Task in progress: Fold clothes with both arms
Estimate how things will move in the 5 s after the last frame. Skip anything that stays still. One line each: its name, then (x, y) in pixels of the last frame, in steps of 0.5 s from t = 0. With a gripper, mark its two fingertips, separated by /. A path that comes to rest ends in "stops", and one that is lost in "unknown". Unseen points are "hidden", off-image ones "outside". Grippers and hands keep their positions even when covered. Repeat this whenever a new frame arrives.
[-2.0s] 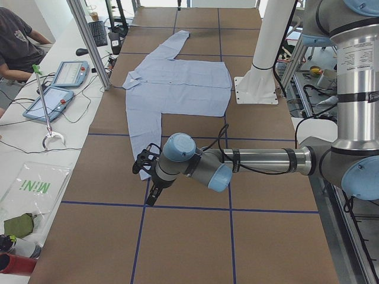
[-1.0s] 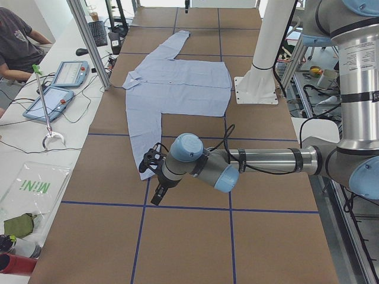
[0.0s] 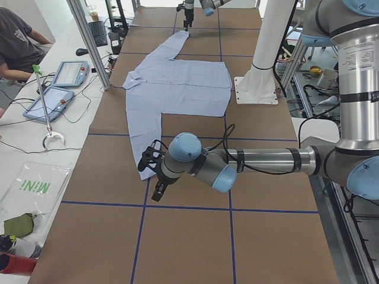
robot's left gripper: (155, 196)/(164, 176) (155, 195)/(164, 176) (154, 195)/(164, 175) (154, 194)/(163, 174) (154, 194)/(163, 175) (154, 194)/(163, 175) (154, 194)/(163, 175) (154, 194)/(163, 175) (153, 194)/(163, 175) (144, 186)/(153, 168) (138, 179)/(142, 162)
robot's right gripper: (187, 32)/(191, 28) (187, 34)/(190, 31) (187, 34)/(189, 32) (187, 33)/(187, 33) (175, 32)/(175, 32) (161, 51)/(161, 51) (154, 72)/(154, 72) (154, 81)/(154, 81) (151, 84)/(156, 83) (149, 80)/(159, 78) (158, 62)/(165, 60)

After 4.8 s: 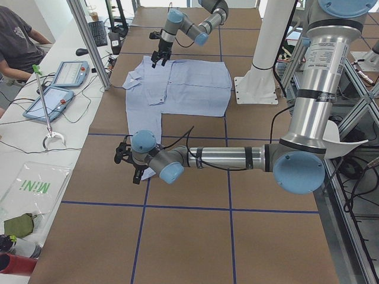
light blue shirt: (171, 98) (171, 98) (171, 98) (171, 98) (171, 98) (172, 96) (173, 94) (175, 91) (177, 88) stops
robot's left gripper: (139, 180)/(145, 162) (143, 179)/(145, 162) (146, 180)/(148, 166) (149, 177)/(150, 169) (151, 175)/(151, 172) (149, 162)/(149, 162) (144, 122)/(144, 122) (150, 88)/(150, 88) (161, 64)/(161, 64) (165, 54)/(165, 54) (164, 54)/(163, 53)
robot's right gripper: (154, 69)/(162, 67) (161, 53)/(168, 51) (164, 49)/(170, 47) (164, 49)/(171, 47) (164, 49)/(171, 47) (163, 47)/(170, 45) (163, 39)/(170, 37) (168, 35)/(174, 32) (169, 35)/(175, 31) (171, 34)/(176, 31) (173, 33)/(179, 29)

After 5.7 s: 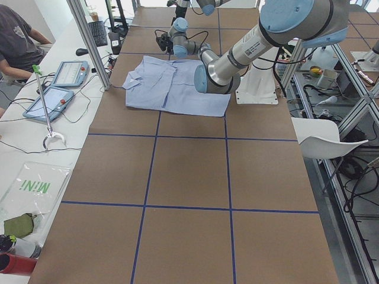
robot's left gripper: (167, 53)/(164, 49) (177, 65)/(175, 59) (181, 78)/(180, 71) (183, 78)/(182, 71) (183, 78)/(182, 71) (183, 78)/(182, 71) (183, 77)/(181, 71) (182, 77)/(181, 71) (184, 81)/(182, 75) (200, 106)/(198, 100) (213, 116)/(211, 110)
robot's right gripper: (174, 33)/(179, 30) (184, 47)/(190, 44) (210, 60)/(216, 57) (219, 62)/(225, 60) (220, 64)/(226, 61) (220, 64)/(225, 61) (220, 64)/(226, 62) (222, 64)/(224, 64) (224, 62)/(224, 61) stops

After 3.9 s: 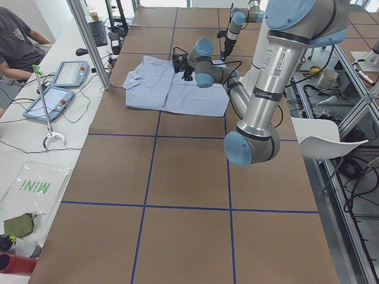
robot's left gripper: (183, 79)/(182, 73) (198, 104)/(196, 97) (212, 116)/(210, 110) (220, 117)/(218, 111) (222, 118)/(219, 113) (222, 118)/(220, 114) (222, 119)/(220, 114) (221, 117)/(221, 115) (221, 112)/(221, 112) (227, 103)/(227, 103) (231, 97)/(231, 97)
robot's right gripper: (223, 62)/(223, 62) (224, 59)/(224, 59) (224, 59)/(224, 59) (224, 59)/(224, 59) (224, 59)/(224, 59) (224, 59)/(224, 59) (224, 59)/(224, 58) (224, 59)/(224, 58) (224, 58)/(224, 58) (224, 57)/(224, 57) (223, 53)/(223, 53)

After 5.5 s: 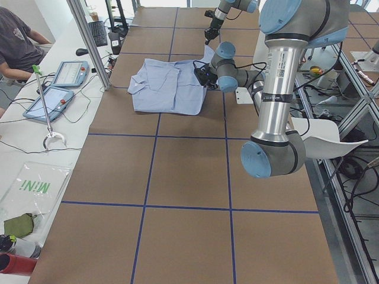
light blue shirt: (172, 85) (166, 84) (162, 85) (159, 86) (158, 87) (157, 87) (157, 88) (157, 88) (157, 88) (157, 88) (160, 86)
robot's left gripper: (205, 87)/(205, 87) (185, 84)/(185, 84) (163, 88)/(163, 88) (144, 96)/(144, 96) (133, 102)/(133, 102) (130, 106)/(129, 104) (130, 106)/(128, 101) (130, 104)/(129, 99) stops
robot's right gripper: (206, 45)/(206, 45) (194, 35)/(194, 35) (179, 40)/(179, 40) (162, 43)/(163, 43) (156, 51)/(156, 51) (155, 55)/(155, 55) (148, 54)/(152, 54) (160, 50)/(167, 51) (175, 59)/(182, 59) (178, 62)/(184, 61) (178, 63)/(183, 62)

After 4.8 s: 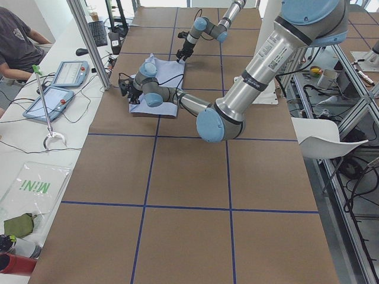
light blue shirt: (157, 88) (166, 85) (174, 81) (184, 79) (200, 78) (207, 78) (206, 78) (205, 79) (204, 79) (193, 84) (179, 89)
robot's left gripper: (131, 103)/(129, 98) (132, 104)/(130, 99) (133, 104)/(131, 99) (138, 101)/(137, 96) (152, 99)/(150, 93) (180, 100)/(178, 94) (191, 106)/(188, 100) (192, 107)/(189, 102) (187, 105)/(187, 105) (160, 106)/(160, 106) (138, 103)/(138, 103)
robot's right gripper: (178, 63)/(184, 62) (180, 63)/(181, 63) (187, 58)/(187, 58) (218, 56)/(218, 56) (241, 56)/(241, 56) (222, 51)/(228, 49) (199, 47)/(209, 46) (194, 49)/(203, 48) (191, 51)/(201, 50) (190, 52)/(200, 50) (188, 54)/(198, 53)

